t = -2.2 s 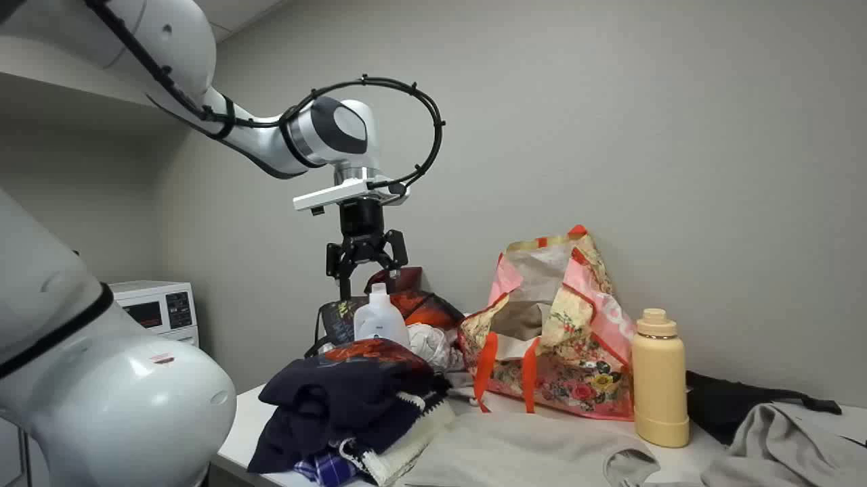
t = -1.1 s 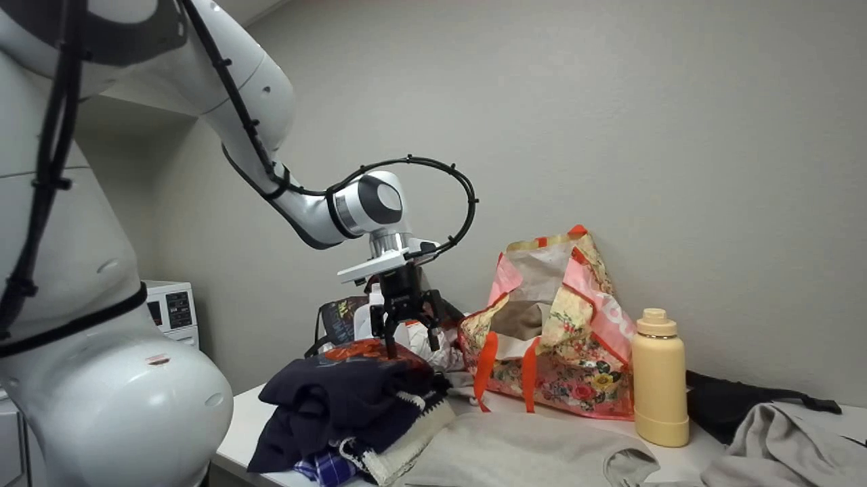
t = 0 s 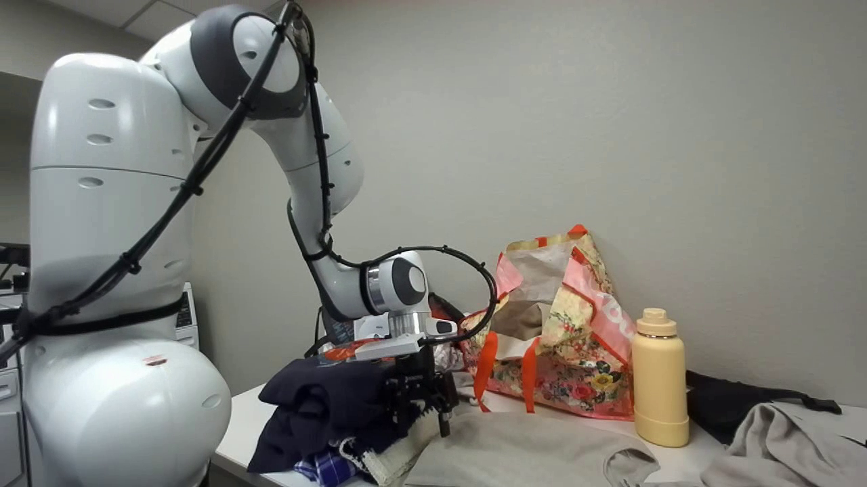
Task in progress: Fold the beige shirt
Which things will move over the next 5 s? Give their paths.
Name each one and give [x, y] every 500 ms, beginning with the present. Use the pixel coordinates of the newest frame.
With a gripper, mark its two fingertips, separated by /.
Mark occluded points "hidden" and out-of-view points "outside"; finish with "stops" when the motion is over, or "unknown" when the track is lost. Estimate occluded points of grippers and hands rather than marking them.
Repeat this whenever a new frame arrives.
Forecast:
gripper: [444, 435]/[405, 436] [466, 452]/[428, 455] [470, 455]/[432, 460] [467, 457]/[447, 460] [468, 443]/[462, 444] [461, 422]/[455, 421] [456, 439]/[451, 435] [472, 449]/[467, 443] [493, 445]/[488, 438] [495, 436]/[492, 428] [485, 443]/[482, 434]

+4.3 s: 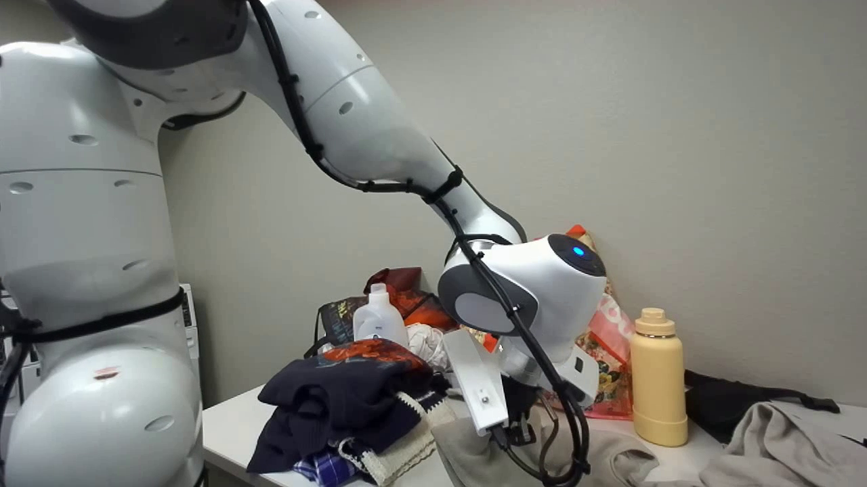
beige shirt: [557, 463] [557, 462] [558, 462] [560, 461] [585, 459] [611, 459] [637, 460] [661, 466] [680, 469] stops
gripper: [493, 439]/[490, 431] [495, 445]/[493, 436] [482, 442]/[479, 434] [493, 438]/[490, 431] [535, 424]/[533, 416] [568, 440]/[568, 431] [602, 455]/[604, 446] [650, 484]/[654, 476] outside outside outside

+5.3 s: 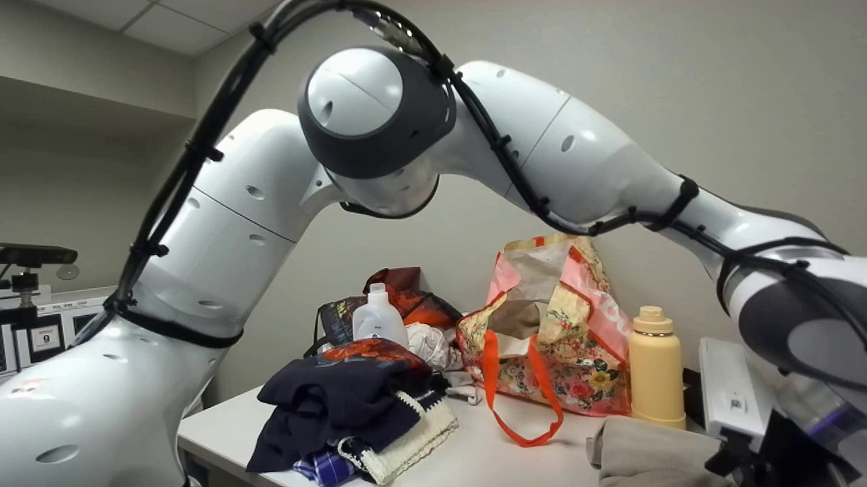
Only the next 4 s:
gripper: outside/[716, 478] [719, 421]/[698, 367] [654, 361]/[630, 323] [627, 381]/[603, 344] [650, 447]/[624, 403] outside/[648, 464] outside outside outside/[649, 437]

